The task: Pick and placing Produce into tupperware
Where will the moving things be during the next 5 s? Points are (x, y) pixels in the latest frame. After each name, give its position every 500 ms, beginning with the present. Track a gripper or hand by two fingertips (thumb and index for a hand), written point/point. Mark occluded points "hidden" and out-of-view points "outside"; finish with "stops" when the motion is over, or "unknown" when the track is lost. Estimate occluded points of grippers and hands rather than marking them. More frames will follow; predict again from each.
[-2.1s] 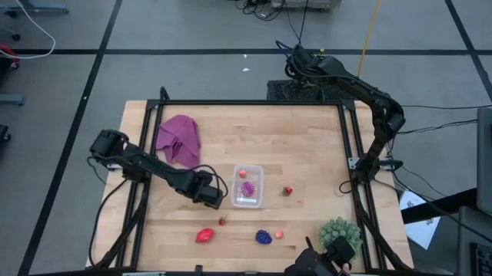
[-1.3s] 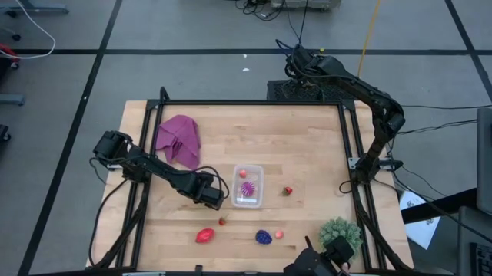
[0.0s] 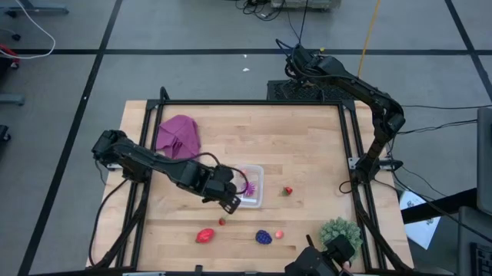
human hand: (338, 273)/(347, 264) (333, 268)/(352, 259) (327, 264)/(356, 254) (323, 260)/(359, 250) stops
robot's left gripper: (225, 192)/(232, 198) (238, 195)/(243, 201) (247, 191)/(252, 197) (250, 191)/(254, 197) (251, 191)/(255, 197) (251, 193)/(255, 199) (250, 196)/(255, 202) stops
robot's right gripper: (292, 86)/(304, 79) (296, 77)/(308, 72) (302, 75)/(315, 69) (301, 74)/(314, 69) stops

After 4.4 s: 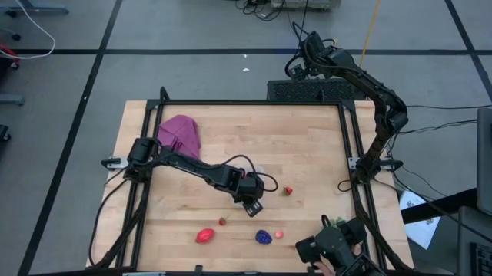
robot's left gripper: (250, 196)/(254, 203) (253, 197)/(257, 203) (250, 195)/(255, 203) (241, 183)/(247, 192) (219, 203)/(227, 211) (220, 215)/(227, 223) (220, 217)/(226, 226) (219, 219)/(225, 228) (218, 219)/(224, 228) stops

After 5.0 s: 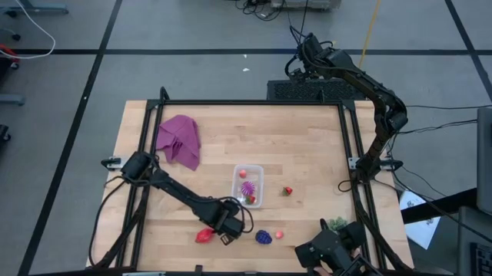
robot's left gripper: (220, 220)/(223, 225) (223, 203)/(226, 208) (241, 183)/(243, 188) (248, 172)/(251, 177) (254, 174)/(256, 178) stops

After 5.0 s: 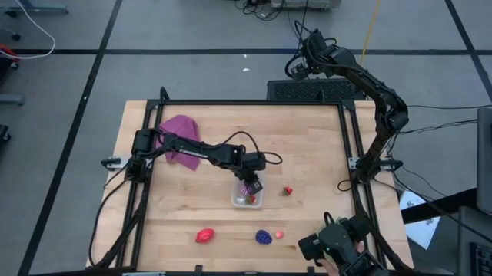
robot's left gripper: (253, 176)/(256, 180) (253, 176)/(256, 180) (253, 176)/(255, 181) (252, 173)/(257, 182) (243, 182)/(247, 193) (217, 208)/(223, 218) (204, 226)/(212, 236) (205, 225)/(212, 236) (202, 220)/(211, 229) (198, 220)/(211, 231) (201, 231)/(214, 245)

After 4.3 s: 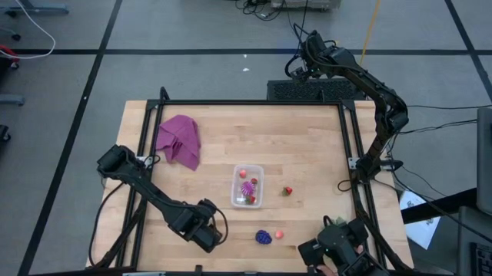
robot's left gripper: (199, 220)/(209, 229) (202, 229)/(216, 242) (201, 229)/(213, 243) (198, 230)/(210, 244) (199, 227)/(210, 241) (202, 228)/(211, 238) (202, 229)/(210, 238) (202, 227)/(210, 236) (209, 220)/(217, 230) (225, 189)/(231, 200) (241, 165)/(247, 176)

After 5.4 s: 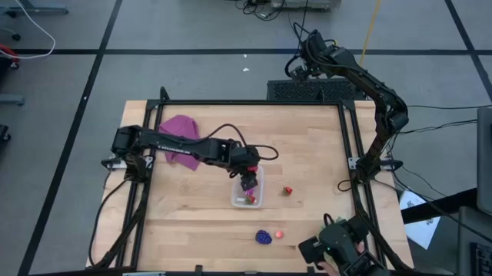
red oval fruit: (249, 169) (250, 173) (250, 176) stops
robot's left gripper: (251, 163)/(255, 174) (253, 169)/(258, 179) (253, 173)/(257, 184) (252, 173)/(256, 183) (252, 173)/(256, 183) (251, 171)/(257, 184) (252, 167)/(258, 181) (252, 187)/(255, 202) (213, 168)/(217, 182) (180, 146)/(189, 158) (179, 149)/(187, 161)
robot's right gripper: (300, 73)/(312, 67) (299, 71)/(312, 65) (299, 69)/(311, 63) (299, 70)/(312, 64) (299, 70)/(312, 64) (300, 70)/(312, 65) (300, 70)/(312, 65) (301, 76)/(313, 69) (290, 95)/(300, 86) (279, 124)/(285, 112) (292, 166)/(294, 152)

